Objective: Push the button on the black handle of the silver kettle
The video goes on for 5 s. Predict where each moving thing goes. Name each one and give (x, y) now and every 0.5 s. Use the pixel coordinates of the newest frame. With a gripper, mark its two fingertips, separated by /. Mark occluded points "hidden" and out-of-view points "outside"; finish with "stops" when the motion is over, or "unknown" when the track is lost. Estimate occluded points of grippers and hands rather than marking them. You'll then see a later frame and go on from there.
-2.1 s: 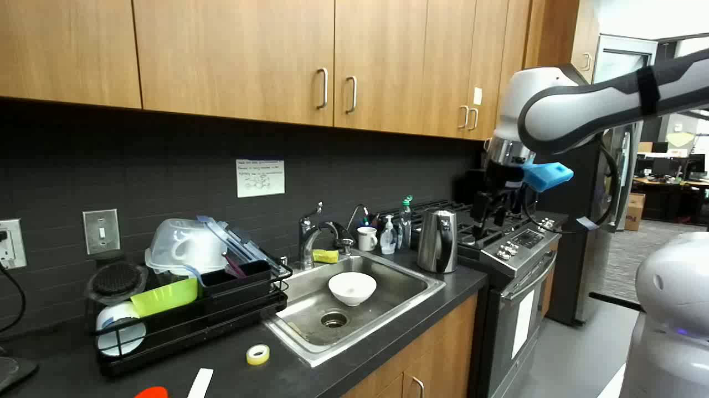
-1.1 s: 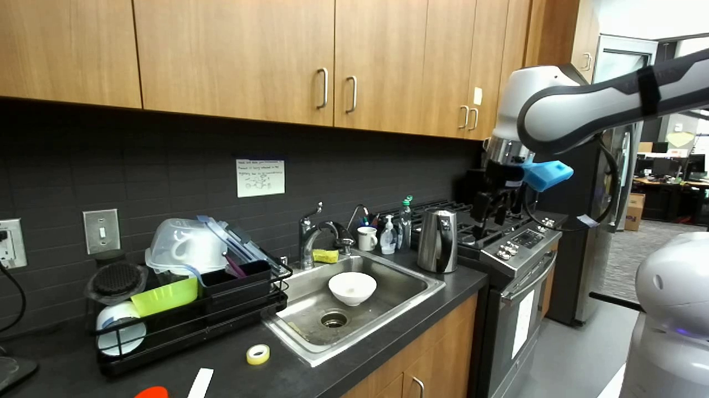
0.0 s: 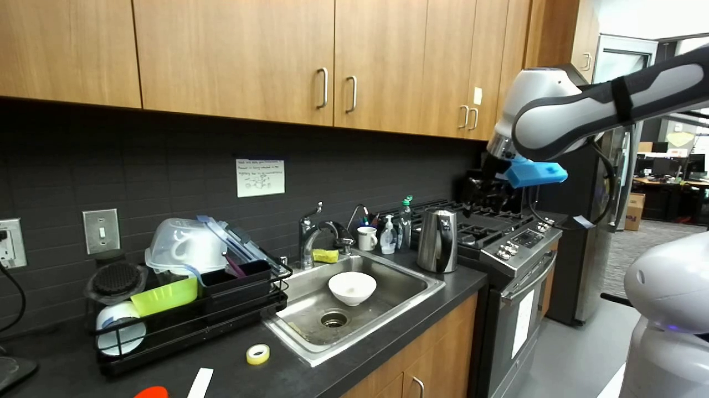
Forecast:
gripper: (493, 211)/(467, 215) (466, 216)/(450, 216) (455, 220)/(454, 220) (476, 219)/(476, 219) (479, 212)/(479, 212) (464, 211)/(464, 211) (462, 214)/(458, 214) (451, 227)/(429, 230) (467, 228)/(431, 228) (473, 223)/(437, 222) (473, 223)/(437, 222)

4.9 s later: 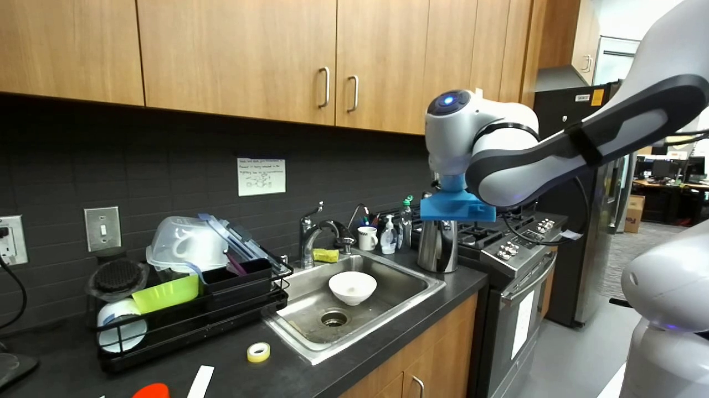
gripper: (473, 223)/(437, 222) (478, 216)/(445, 214) (473, 217)/(460, 215) (471, 214)/(471, 214) (462, 214)/(461, 214) (459, 226)/(459, 226) (455, 226)/(455, 226) stops

